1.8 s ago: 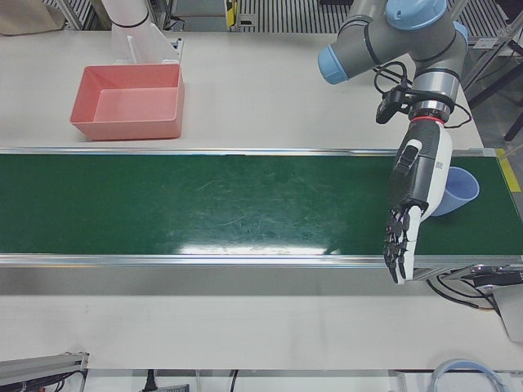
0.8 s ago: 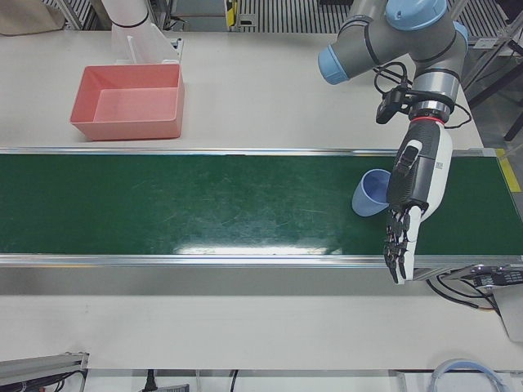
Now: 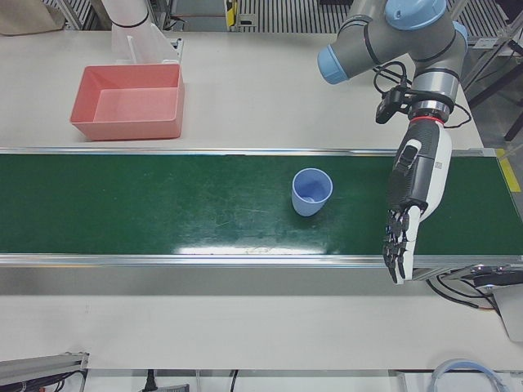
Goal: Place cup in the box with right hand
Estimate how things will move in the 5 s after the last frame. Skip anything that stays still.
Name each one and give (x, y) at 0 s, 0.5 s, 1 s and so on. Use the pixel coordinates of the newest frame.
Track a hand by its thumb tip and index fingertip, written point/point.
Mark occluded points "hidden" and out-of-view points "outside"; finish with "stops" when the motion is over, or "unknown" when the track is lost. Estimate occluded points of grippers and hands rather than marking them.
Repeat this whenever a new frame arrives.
blue plastic cup: (311, 192) (269, 192) (226, 191) (183, 191) (142, 191) (101, 190) (61, 190) (22, 190) hidden hidden hidden

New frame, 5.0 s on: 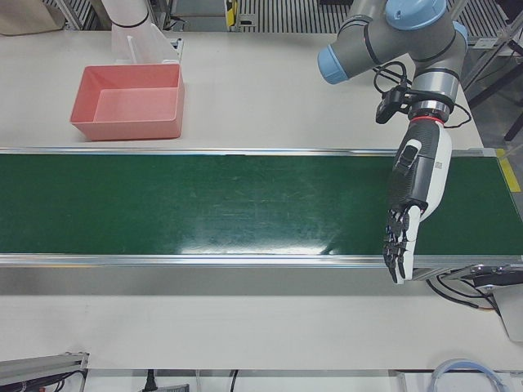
blue plastic cup: hidden hidden hidden hidden hidden hidden hidden (0, 51) (15, 54) (45, 59) (83, 77)
left robot hand: outside outside outside outside outside outside outside (0, 34)/(14, 71) (17, 36)/(29, 73) (51, 38)/(58, 77) (71, 41)/(75, 79)

